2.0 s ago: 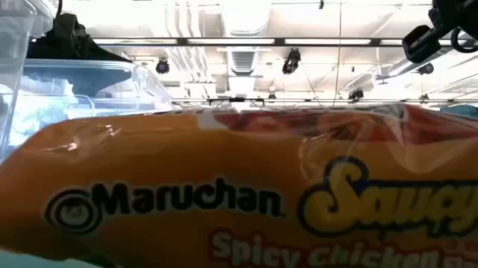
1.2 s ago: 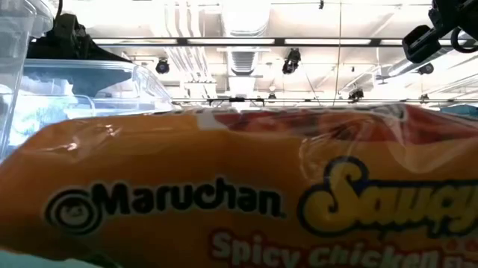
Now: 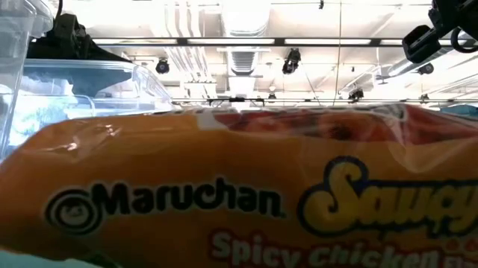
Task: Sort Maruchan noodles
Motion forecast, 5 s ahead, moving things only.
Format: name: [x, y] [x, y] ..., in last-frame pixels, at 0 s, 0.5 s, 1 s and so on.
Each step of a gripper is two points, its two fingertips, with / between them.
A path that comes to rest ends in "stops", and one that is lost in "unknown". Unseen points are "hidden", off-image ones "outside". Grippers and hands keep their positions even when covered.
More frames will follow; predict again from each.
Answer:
robot's left gripper: [133, 76]/[133, 67] [133, 76]/[133, 67] [133, 76]/[133, 67] [133, 76]/[133, 67] [132, 80]/[133, 72] [127, 71]/[131, 62] [126, 60]/[128, 48] [129, 38]/[129, 25] [152, 39]/[157, 27] [172, 40]/[179, 30] [186, 49]/[193, 40]
robot's right gripper: outside [389, 10]/[385, 17] [372, 38]/[370, 44] [371, 41]/[370, 47] [370, 49]/[370, 54] [371, 53]/[371, 58] [373, 31]/[373, 36] [361, 23]/[362, 28] [363, 46]/[366, 49] [368, 62]/[371, 65] [360, 69]/[364, 71]

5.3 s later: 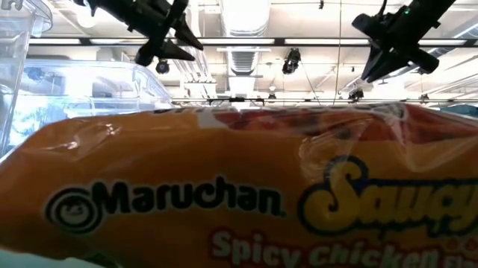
robot's left gripper: [196, 59]/[203, 50] [207, 63]/[214, 54] [220, 67]/[227, 58] [230, 75]/[238, 66] [230, 75]/[238, 66] [235, 77]/[242, 67] [254, 105]/[261, 95] [270, 127]/[279, 116] [279, 133]/[288, 121] [282, 132]/[291, 120] [282, 130]/[291, 119]
robot's right gripper: [361, 83]/[365, 85] [360, 103]/[368, 107] [388, 128]/[392, 128] [403, 154]/[403, 153] [362, 164]/[365, 167] [330, 128]/[334, 134] [351, 144]/[357, 148] [349, 163]/[354, 166] [337, 159]/[342, 162] [336, 150]/[340, 153] [331, 149]/[335, 153]

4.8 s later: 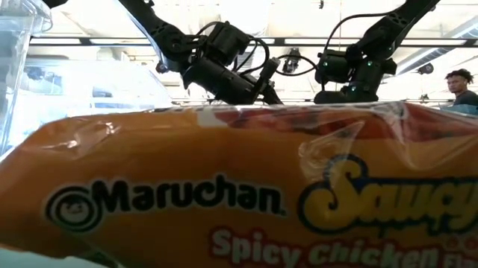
robot's left gripper: [283, 129]/[292, 118] [282, 130]/[291, 118] [283, 142]/[293, 131] [285, 149]/[295, 138] [283, 153]/[294, 143] [284, 164]/[294, 155] [273, 177]/[284, 169] [298, 149]/[307, 138] [286, 156]/[297, 148] [282, 188]/[294, 181] [280, 190]/[292, 183]
robot's right gripper: [332, 153]/[337, 156] [324, 150]/[328, 154] [324, 149]/[328, 153] [323, 148]/[327, 152] [324, 149]/[328, 153] [324, 149]/[328, 153] [325, 125]/[330, 130] [332, 127]/[340, 134] [327, 130]/[335, 136] [326, 135]/[336, 140] [326, 134]/[336, 141]

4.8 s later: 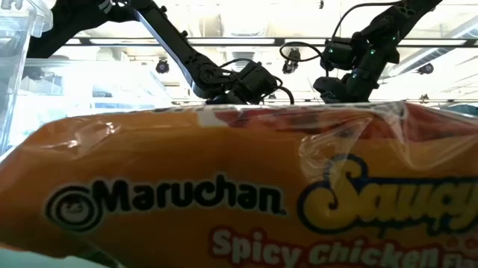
yellow Maruchan noodle packet: hidden hidden hidden hidden hidden hidden [268, 78] [234, 59] [183, 44] [165, 41] [152, 35]
robot's left gripper: [281, 189]/[293, 182] [280, 190]/[292, 183] [280, 189]/[292, 183] [281, 188]/[293, 182] [287, 142]/[297, 134] [284, 91]/[292, 80] [268, 54]/[275, 43] [258, 13]/[264, 0] outside outside outside
robot's right gripper: [326, 135]/[336, 142] [326, 140]/[336, 148] [319, 143]/[329, 154] [321, 148]/[328, 156] [321, 144]/[324, 149] [316, 123]/[318, 126] [291, 73]/[292, 77] [253, 47]/[253, 50] [202, 35]/[203, 39] [191, 31]/[191, 34] [184, 27]/[183, 30]

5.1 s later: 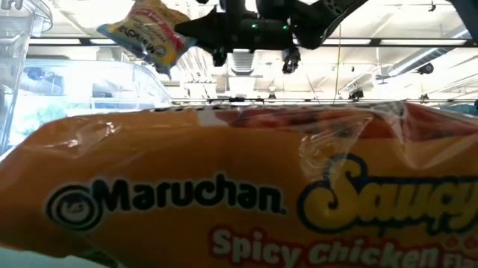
yellow Maruchan noodle packet: [149, 34] [137, 47] [125, 60] [116, 70] hidden hidden hidden hidden hidden hidden hidden
robot's left gripper: outside outside outside outside outside outside [235, 33]/[239, 20] [220, 98]/[226, 88] [215, 119]/[220, 111] [210, 119]/[215, 111] [207, 98]/[212, 88]
robot's right gripper: [177, 28]/[177, 30] [150, 36]/[149, 39] [146, 41]/[146, 42] [147, 59]/[147, 63] [182, 51]/[183, 59] [272, 58]/[274, 65] [294, 72]/[300, 82] [274, 102]/[283, 113] [257, 135]/[271, 148] [245, 142]/[257, 153] [251, 148]/[252, 148]

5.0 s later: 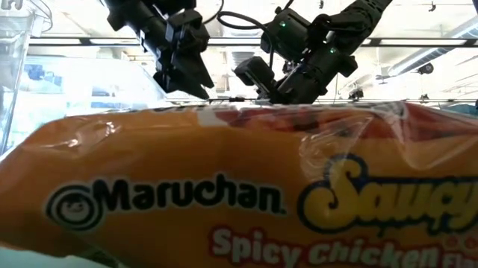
red-orange Maruchan noodle packet: hidden hidden hidden hidden hidden hidden hidden [272, 106] [271, 96] [238, 98] [200, 83]
robot's left gripper: [207, 98]/[212, 88] [203, 87]/[204, 77] [216, 95]/[216, 81] [229, 110]/[228, 94] [231, 131]/[226, 113] [236, 154]/[235, 139] [230, 141]/[230, 141] [247, 94]/[247, 94] [256, 81]/[256, 81] [235, 80]/[235, 80] [208, 63]/[208, 63]
robot's right gripper: [251, 148]/[252, 148] [261, 123]/[262, 123] [263, 121]/[263, 121] [259, 114]/[259, 114] [250, 104]/[250, 104] [249, 103]/[249, 103] [258, 86]/[258, 86] [301, 71]/[301, 71] [359, 104]/[359, 104] [363, 106]/[363, 106] [357, 107]/[357, 107]

